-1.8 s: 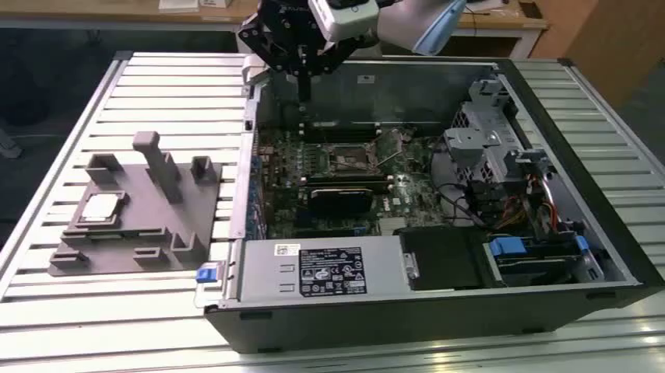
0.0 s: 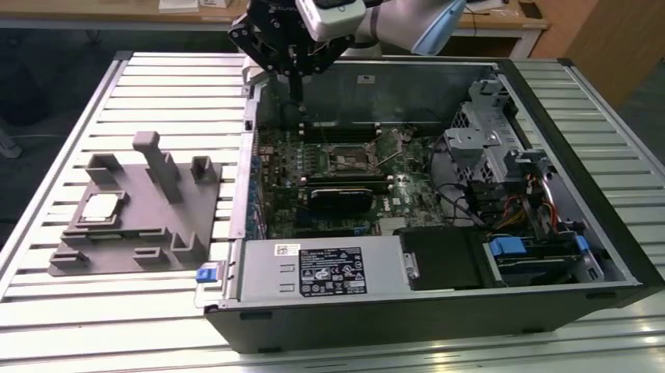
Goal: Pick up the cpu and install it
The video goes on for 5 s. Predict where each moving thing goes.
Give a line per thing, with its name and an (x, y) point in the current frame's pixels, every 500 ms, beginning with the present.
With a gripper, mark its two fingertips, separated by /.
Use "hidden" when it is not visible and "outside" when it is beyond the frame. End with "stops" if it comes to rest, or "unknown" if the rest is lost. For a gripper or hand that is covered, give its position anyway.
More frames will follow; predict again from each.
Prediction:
gripper: (300, 109)/(300, 109) (295, 110)/(295, 110) (290, 110)/(289, 110) (284, 110)/(284, 110) (279, 110)/(279, 110) (274, 110)/(273, 110) (269, 110)/(268, 110) (263, 110)/(263, 110) (257, 111)/(257, 111) (251, 111)/(251, 111) (244, 111)/(244, 111)

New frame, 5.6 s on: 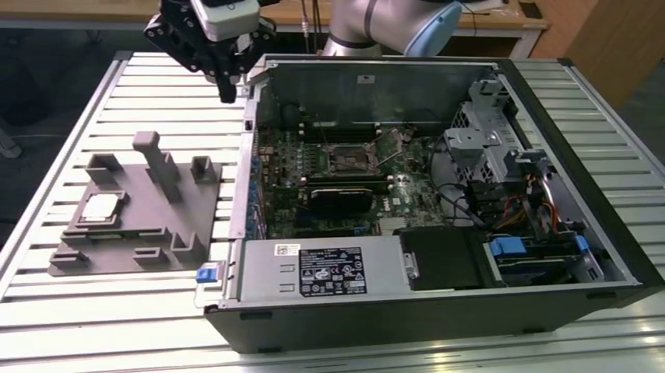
gripper: (236, 111)/(235, 111) (229, 112)/(228, 112) (222, 112)/(222, 112) (217, 112)/(217, 112) (212, 113)/(211, 113) (206, 114)/(206, 114) (201, 114)/(200, 114) (195, 115)/(195, 115) (190, 116)/(189, 116) (184, 116)/(184, 116) (179, 117)/(178, 117)

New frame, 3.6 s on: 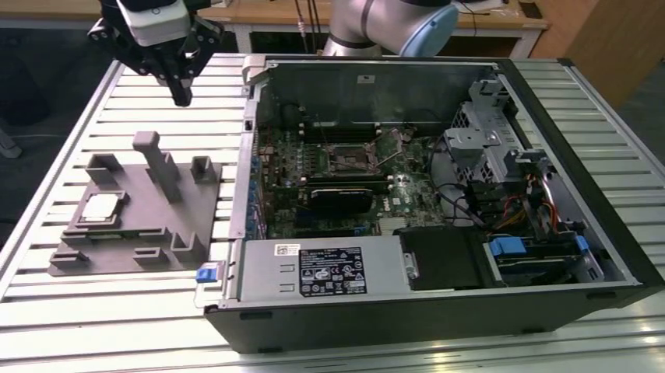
gripper: (194, 115)/(194, 115) (188, 116)/(188, 116) (183, 117)/(183, 117) (178, 117)/(177, 117) (171, 119)/(171, 119) (165, 120)/(164, 120) (158, 121)/(158, 121) (151, 122)/(151, 122) (145, 124)/(145, 124) (138, 125)/(138, 125) (134, 128)/(133, 128)

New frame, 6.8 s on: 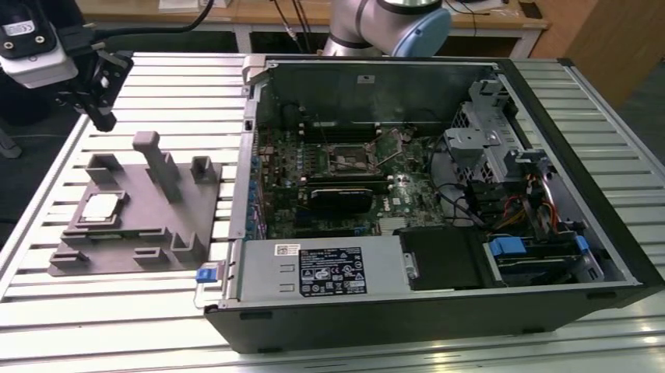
gripper: (121, 140)/(120, 140) (117, 143)/(116, 143) (113, 147)/(112, 147) (109, 150)/(109, 150) (106, 153)/(105, 153) (104, 156)/(103, 156) stops

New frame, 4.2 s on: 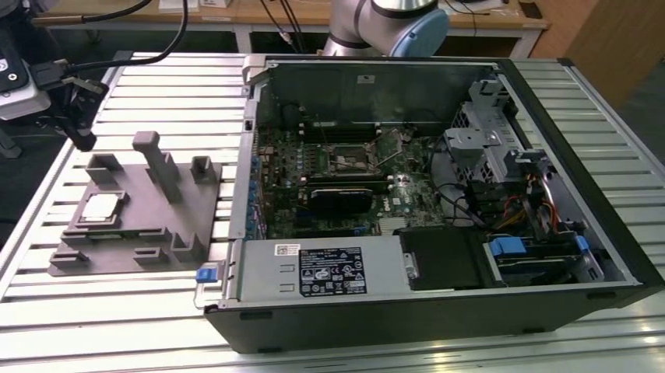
gripper: (101, 159)/(100, 159) (101, 160)/(100, 160) (101, 161)/(100, 161) (100, 162)/(100, 162) (100, 163)/(100, 163) (100, 164)/(100, 164) (100, 165)/(100, 165) (100, 166)/(100, 166) (101, 168)/(100, 168) stops

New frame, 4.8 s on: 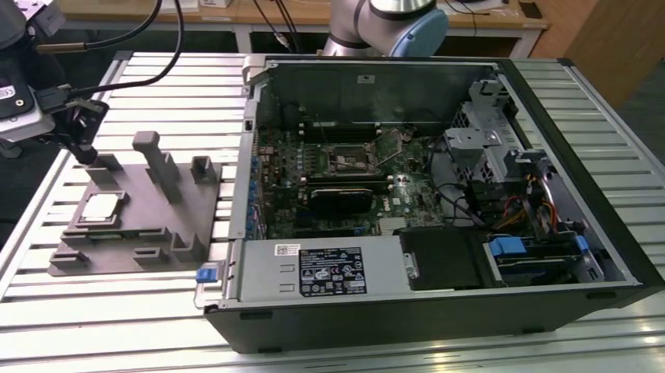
gripper: (102, 172)/(101, 172) (102, 173)/(102, 173) (103, 175)/(102, 175) (103, 177)/(103, 177) (104, 179)/(104, 179) (105, 180)/(104, 180) (106, 182)/(105, 182) (106, 184)/(106, 184) stops

